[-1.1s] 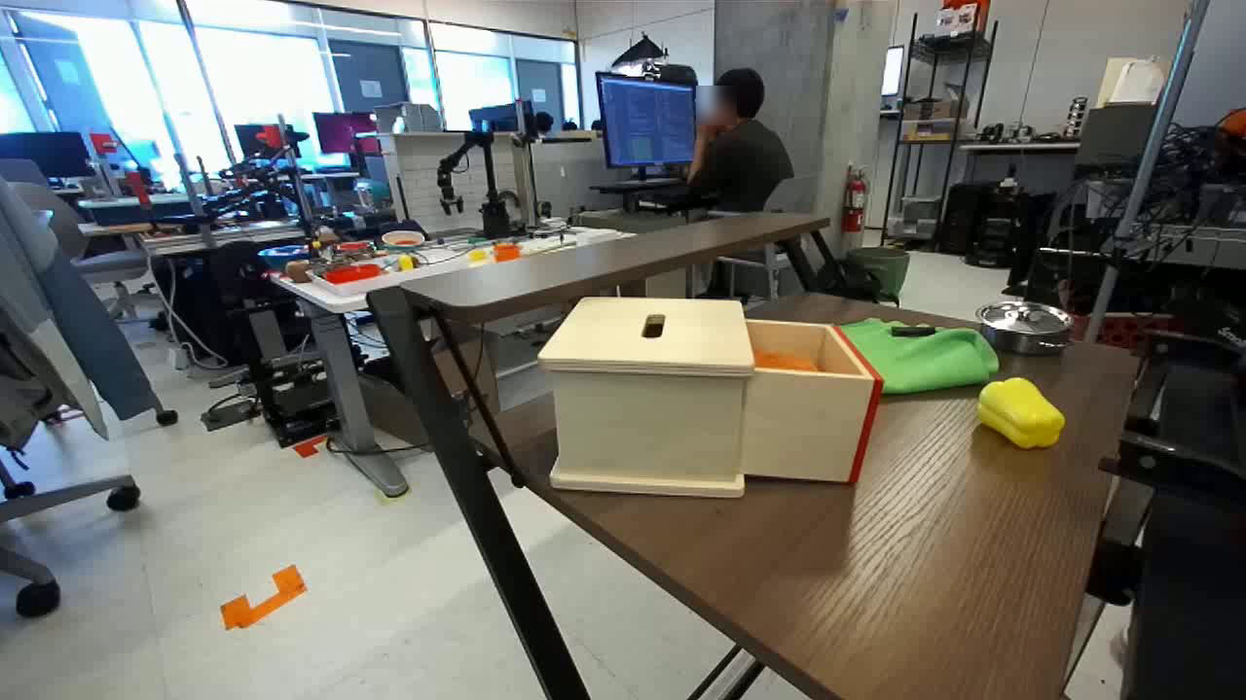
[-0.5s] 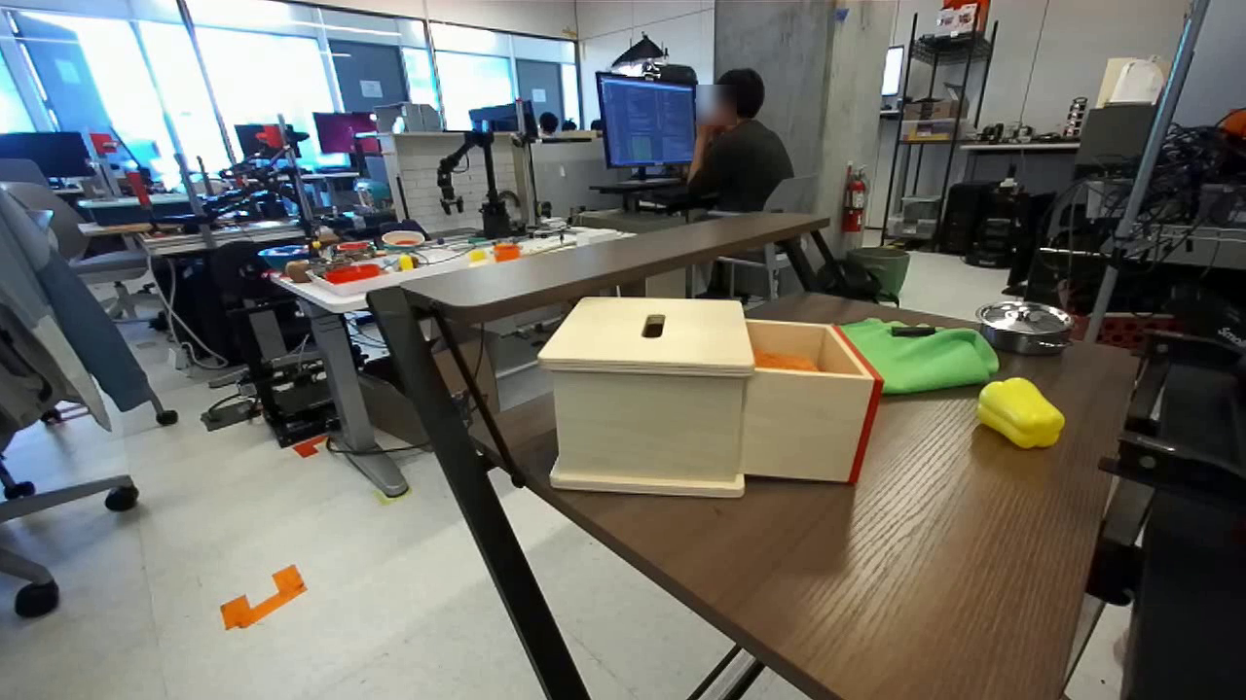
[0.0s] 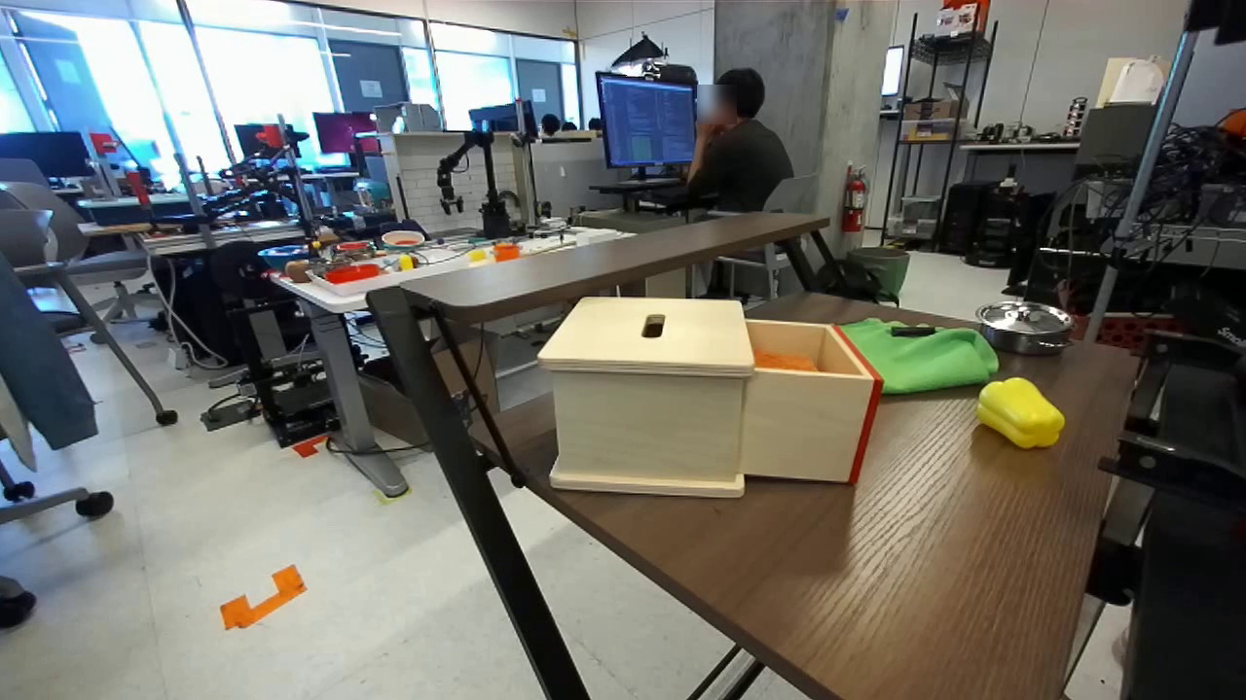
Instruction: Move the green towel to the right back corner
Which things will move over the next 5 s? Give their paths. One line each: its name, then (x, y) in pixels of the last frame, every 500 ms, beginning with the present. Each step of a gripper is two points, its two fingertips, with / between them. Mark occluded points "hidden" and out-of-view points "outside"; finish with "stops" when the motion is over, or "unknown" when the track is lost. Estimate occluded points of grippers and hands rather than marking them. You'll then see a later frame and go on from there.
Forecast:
green towel: (917, 356) (917, 356) (917, 356) (917, 356) (913, 354) (900, 349) (879, 337) (861, 323) (854, 316) stops
gripper: (1233, 42)/(1206, 32) (1034, 180)/(1000, 183) (955, 280)/(921, 291) (955, 331)/(923, 346) (965, 351)/(934, 369) (953, 370)/(922, 388) (929, 357)/(894, 372) (916, 339)/(877, 351) (910, 332)/(869, 342) (905, 309)/(863, 317) unknown

